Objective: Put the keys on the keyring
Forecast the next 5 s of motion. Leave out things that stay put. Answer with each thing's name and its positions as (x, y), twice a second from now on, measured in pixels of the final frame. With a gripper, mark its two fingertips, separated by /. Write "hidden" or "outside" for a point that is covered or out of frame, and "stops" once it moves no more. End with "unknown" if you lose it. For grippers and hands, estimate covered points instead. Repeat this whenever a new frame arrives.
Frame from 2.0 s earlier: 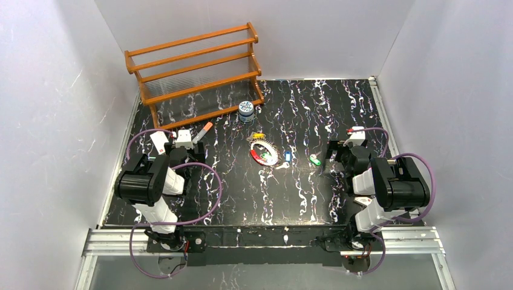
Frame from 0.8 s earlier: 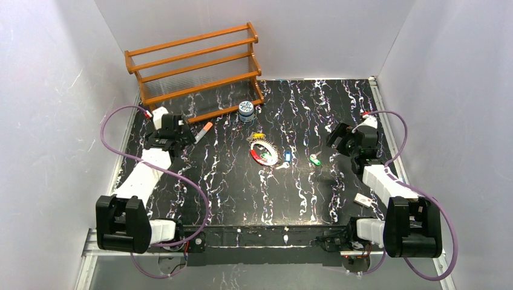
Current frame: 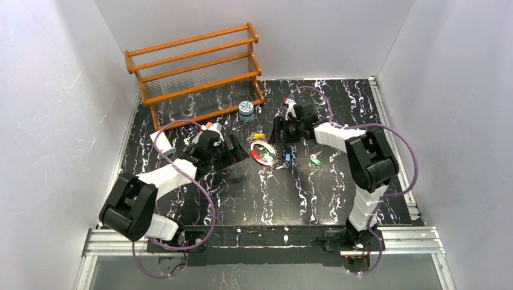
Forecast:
large keyring with red grip: (264, 152) (257, 163) (256, 165) (255, 165) (248, 167) (238, 168) (238, 167) (242, 165) (243, 164) stops
robot's left gripper: (232, 162)/(247, 154) (230, 156)/(245, 148) (231, 162)/(246, 156) (232, 167)/(246, 165) (224, 162)/(232, 162) (210, 161)/(228, 161) (210, 177)/(223, 169) (228, 163)/(236, 157) (226, 165)/(234, 159) (231, 171)/(236, 167) (243, 171)/(247, 168)
robot's right gripper: (268, 142)/(281, 141) (252, 149)/(258, 148) (258, 145)/(266, 144) (266, 160)/(275, 160) (269, 161)/(278, 160) (268, 159)/(276, 158) (251, 156)/(257, 155) (252, 166)/(258, 165) (255, 166)/(263, 164) (253, 167)/(261, 166) (244, 151)/(252, 150)

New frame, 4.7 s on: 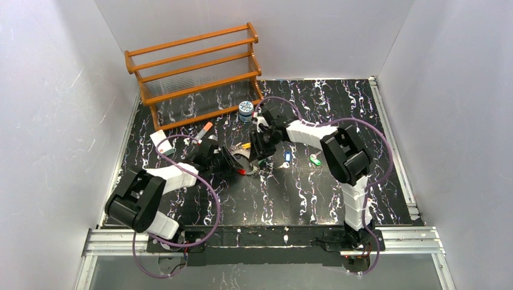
robot's left gripper: (238, 171)/(242, 167) (240, 172)/(245, 168) (237, 167)/(242, 162) (237, 167)/(242, 161) (236, 168)/(241, 162) (235, 170)/(240, 163) (235, 170)/(240, 164) (235, 171)/(240, 164) (235, 170)/(240, 163) (236, 162)/(241, 158) (236, 159)/(242, 155)
robot's right gripper: (249, 161)/(256, 160) (247, 151)/(256, 149) (258, 162)/(264, 162) (252, 158)/(255, 158) (251, 161)/(254, 161) stops

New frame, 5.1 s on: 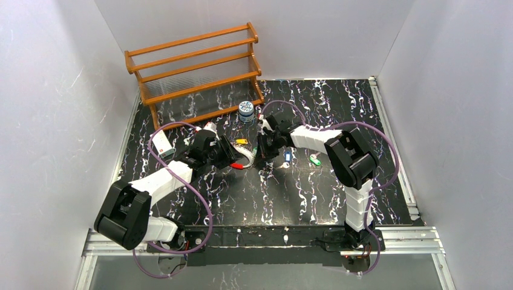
large keyring with red grip: (241, 158) (244, 154) (244, 154) (244, 154) (244, 154) (245, 154) (245, 154) (249, 154) (255, 158) (258, 163) (256, 168)
robot's left gripper: (236, 159)/(242, 155) (236, 159)/(242, 155) (236, 160)/(242, 156) (235, 162)/(240, 157) (235, 162)/(240, 157) (234, 161)/(240, 157) (234, 158)/(239, 155) (235, 150)/(238, 148) (234, 135)/(239, 135) (243, 137)/(248, 143) (247, 148)/(251, 155)
robot's right gripper: (255, 162)/(255, 162) (263, 153)/(269, 150) (258, 161)/(264, 162) (258, 161)/(262, 163) (257, 159)/(259, 161) (258, 159)/(258, 159) (259, 155)/(259, 155) (258, 144)/(258, 144) (260, 136)/(260, 136) (260, 144)/(260, 144) (259, 148)/(259, 148)

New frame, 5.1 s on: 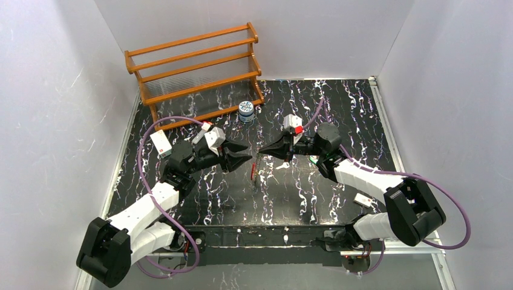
large keyring with red grip: (255, 169) (257, 171) (259, 172) (259, 168) (254, 171) (244, 169) (248, 170) (251, 174) stops
robot's left gripper: (248, 148)/(251, 154) (253, 151)/(255, 156) (257, 153)/(257, 153) (256, 151)/(256, 151) (251, 153)/(251, 153) (243, 153)/(243, 153) (243, 152)/(243, 152) (245, 160)/(245, 160) stops
robot's right gripper: (259, 150)/(259, 150) (259, 151)/(259, 151) (259, 152)/(259, 152) (259, 158)/(259, 146) (259, 154)/(264, 132) (260, 151)/(266, 128) (260, 152)/(266, 129) (260, 149)/(272, 136) (280, 148)/(294, 151) (286, 159)/(295, 164) (289, 163)/(292, 165)

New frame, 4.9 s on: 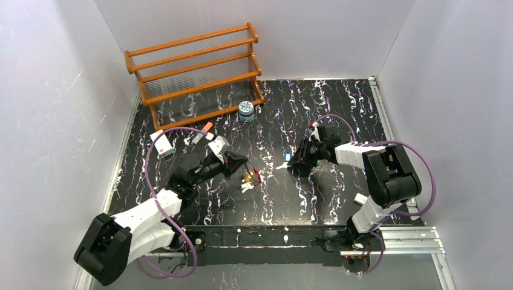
large keyring with red grip: (252, 175) (252, 175) (252, 174) (253, 174) (255, 177) (257, 178) (259, 179) stops
key with blue tag: (286, 160) (286, 160) (286, 159) (288, 151) (287, 148) (280, 156) (272, 164) (267, 170) stops
robot's left gripper: (248, 158)/(248, 158) (248, 158)/(248, 158) (248, 158)/(248, 158) (246, 157)/(246, 157) (249, 163)/(249, 163) (260, 170)/(260, 170) stops
robot's right gripper: (288, 163)/(292, 165) (289, 160)/(291, 162) (289, 159)/(289, 159) (290, 143)/(290, 143) (288, 143)/(288, 143) (276, 154)/(276, 154) (270, 161)/(270, 161) (267, 167)/(267, 167) stops

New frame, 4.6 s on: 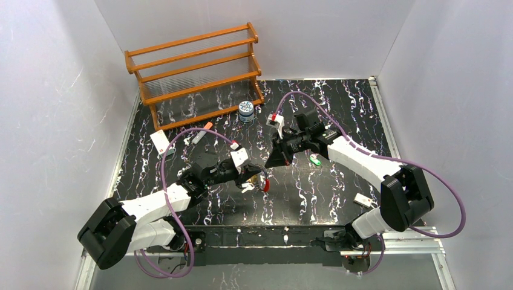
key with blue tag: (265, 171) (264, 172) (264, 173) (258, 176) (259, 176) (261, 176) (262, 179) stops
robot's right gripper: (265, 166)/(265, 166) (265, 165)/(265, 165) (265, 165)/(265, 165) (265, 167)/(271, 158) (268, 165)/(276, 147) (269, 168)/(277, 147) (269, 179)/(274, 158) (268, 186)/(267, 168) (267, 182)/(266, 173) (265, 178)/(265, 174) (264, 176)/(264, 176)

